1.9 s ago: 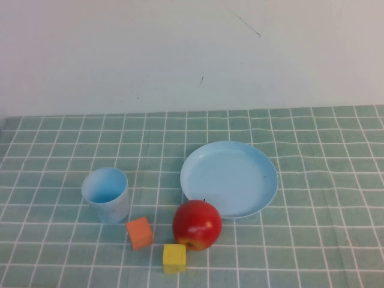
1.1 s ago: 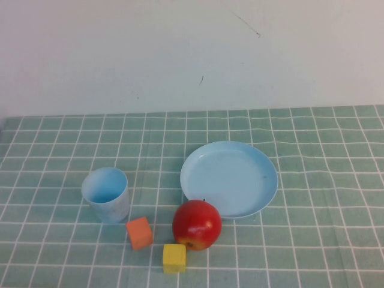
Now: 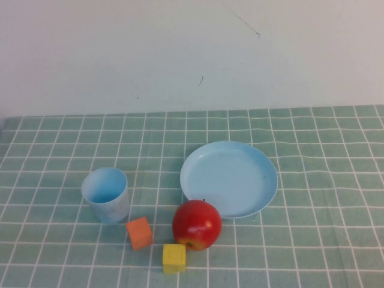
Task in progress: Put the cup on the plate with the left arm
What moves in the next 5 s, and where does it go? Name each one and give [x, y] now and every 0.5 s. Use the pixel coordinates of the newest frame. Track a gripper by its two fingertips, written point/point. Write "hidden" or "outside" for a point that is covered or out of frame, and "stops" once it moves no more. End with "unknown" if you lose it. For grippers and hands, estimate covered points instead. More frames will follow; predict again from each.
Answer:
light blue cup: [106, 196] [106, 196] [106, 196] [106, 196] [106, 196] [106, 196] [106, 196] [106, 197] [152, 172] [198, 147] [214, 143]
black robot gripper: outside outside outside outside [35, 107]/[37, 118] [80, 137]/[79, 151] [111, 166]/[101, 182] [111, 181]/[89, 197] [156, 156]/[137, 171] [200, 130]/[184, 145] [215, 126]/[200, 141]

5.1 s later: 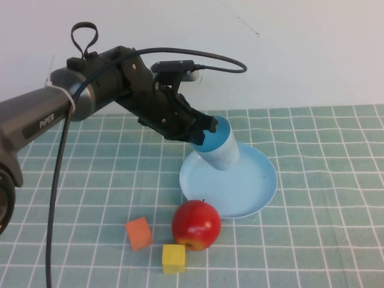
light blue cup: [216, 143] [213, 152] [216, 155] [219, 157] [221, 159] stops
black robot gripper: [216, 126]/[202, 142] [215, 136]/[200, 151] [227, 100]/[216, 118] [238, 64]/[233, 84] [249, 28]/[249, 51] outside outside outside [38, 269]/[44, 277] [4, 274]/[12, 280] outside

